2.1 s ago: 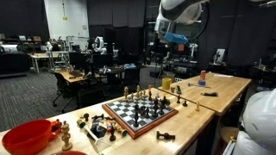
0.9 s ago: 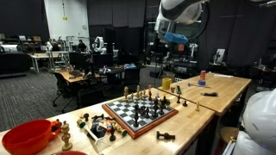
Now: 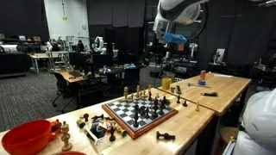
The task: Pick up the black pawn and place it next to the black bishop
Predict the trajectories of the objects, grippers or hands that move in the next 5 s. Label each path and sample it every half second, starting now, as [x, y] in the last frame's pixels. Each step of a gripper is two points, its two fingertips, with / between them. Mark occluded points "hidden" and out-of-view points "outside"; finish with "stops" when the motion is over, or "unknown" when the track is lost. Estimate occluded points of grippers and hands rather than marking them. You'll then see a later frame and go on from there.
gripper: [158, 65]/[147, 66] [144, 72]/[131, 77] [133, 83]/[115, 91] [139, 84]/[122, 92] [162, 90]/[147, 98] [158, 91]/[143, 97] [147, 86]/[133, 90] [144, 85]/[131, 89] [143, 88]/[130, 93] [142, 96]/[130, 100] [142, 98]/[130, 103]

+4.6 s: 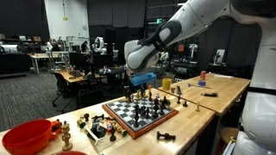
gripper: [142, 97]/[130, 101] [141, 99]/[130, 103] [141, 102]/[130, 106] [140, 103]/[130, 107] [138, 104]/[132, 106] [135, 105]/[134, 106] [139, 103]/[132, 106] [139, 103]/[132, 106] [139, 103]/[132, 106] [139, 103]/[131, 106] [139, 97]/[128, 101]

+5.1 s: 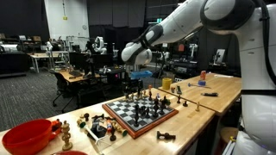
gripper: [139, 96]/[128, 99] [144, 85]/[133, 86] [155, 76]/[145, 76] [156, 82]/[145, 84] [158, 82]/[148, 83] [168, 80]/[158, 80] [172, 84]/[162, 83] [175, 87]/[165, 86] stops

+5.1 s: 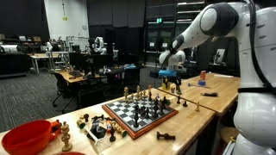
gripper: [176, 89]/[167, 87] [183, 95]/[174, 93] [182, 98]/[173, 95] [180, 97]/[176, 95] [180, 96]/[180, 96] [184, 97]/[180, 96] [186, 98]/[178, 95] [186, 98]/[177, 96] [182, 98]/[178, 97] [182, 97]/[174, 94] [181, 98]/[175, 96]

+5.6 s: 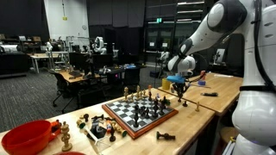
black pawn: [179, 98] [181, 91] [183, 84] [183, 85] [175, 82] [156, 80] [140, 87] [127, 96] [127, 101] [127, 102] [130, 104]
gripper: [182, 97]/[179, 96] [183, 93]/[180, 93] [185, 83]/[182, 83] [186, 84]/[182, 83] [180, 80]/[177, 80] [160, 72]/[156, 72] [141, 80]/[137, 80] [130, 89]/[127, 91] [129, 96]/[126, 99] [127, 96]/[125, 99] [129, 99]/[127, 102]

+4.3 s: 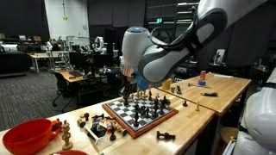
black pawn: [126, 101] [129, 103] [131, 106] [133, 109] [132, 113] [131, 115] stops
gripper: [127, 96]/[125, 99] [128, 98]/[126, 101] [132, 100]/[130, 103] [133, 104]/[131, 107] [133, 108]/[130, 110] [133, 109]/[130, 111] [132, 110]/[129, 112] [132, 111]/[129, 113] [133, 112]/[130, 114] [134, 112]/[129, 116] [134, 104]/[124, 112]

